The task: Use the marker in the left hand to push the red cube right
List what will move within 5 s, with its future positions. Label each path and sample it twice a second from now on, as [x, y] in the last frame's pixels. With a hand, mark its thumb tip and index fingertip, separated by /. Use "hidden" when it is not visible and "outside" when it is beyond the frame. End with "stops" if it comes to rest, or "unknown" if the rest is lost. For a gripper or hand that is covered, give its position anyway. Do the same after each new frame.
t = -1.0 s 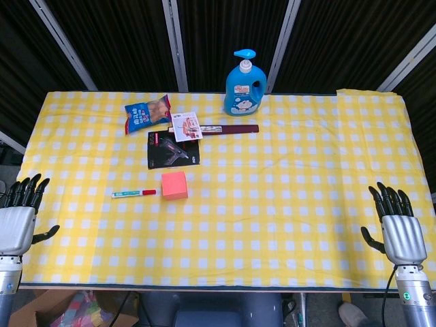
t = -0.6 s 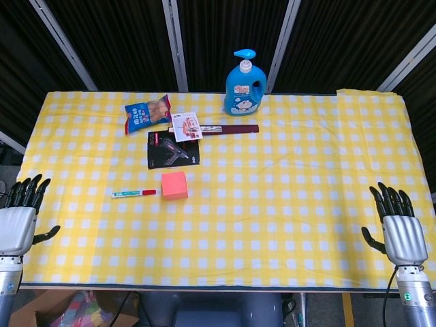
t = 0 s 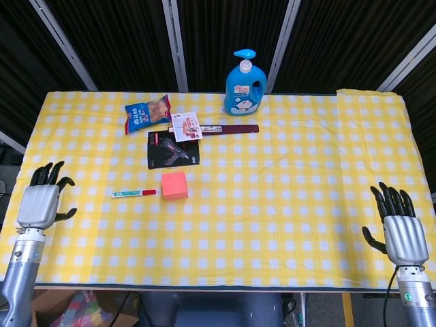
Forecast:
marker with red cap: [134, 193] [134, 193] [134, 193] [134, 193] [131, 189] [138, 186] [160, 185] [169, 187] [181, 190] [202, 193] [210, 195]
red cube: [174, 185] [174, 185] [174, 185] [174, 185] [174, 185] [181, 186] [195, 187] [203, 190] [214, 192] [235, 197] [245, 200]
left hand: [75, 210]/[73, 184] [105, 199]/[105, 180] [118, 198]/[118, 183] [125, 197]/[125, 187] [124, 193]/[124, 185] [131, 189]/[131, 182] [154, 188]/[155, 181] [162, 189]/[163, 182] [174, 192]/[175, 185] [194, 195]/[196, 189] [202, 197]/[204, 190]

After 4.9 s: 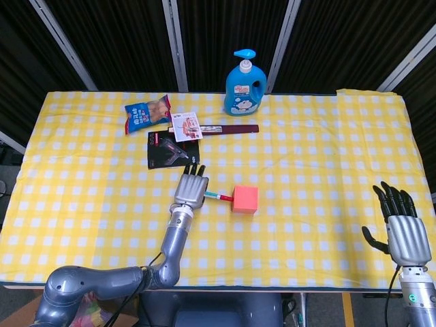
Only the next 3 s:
marker with red cap: [212, 195] [210, 195] [223, 198] [234, 199] [204, 189] [138, 189] [137, 189]
red cube: [245, 200] [247, 200] [256, 204] [268, 206] stops
left hand: [204, 197]/[206, 190] [202, 197]/[204, 191] [215, 199]/[217, 193] [225, 200]/[228, 194] [195, 191]/[196, 184] [128, 192]/[129, 184] [123, 196]/[124, 176]

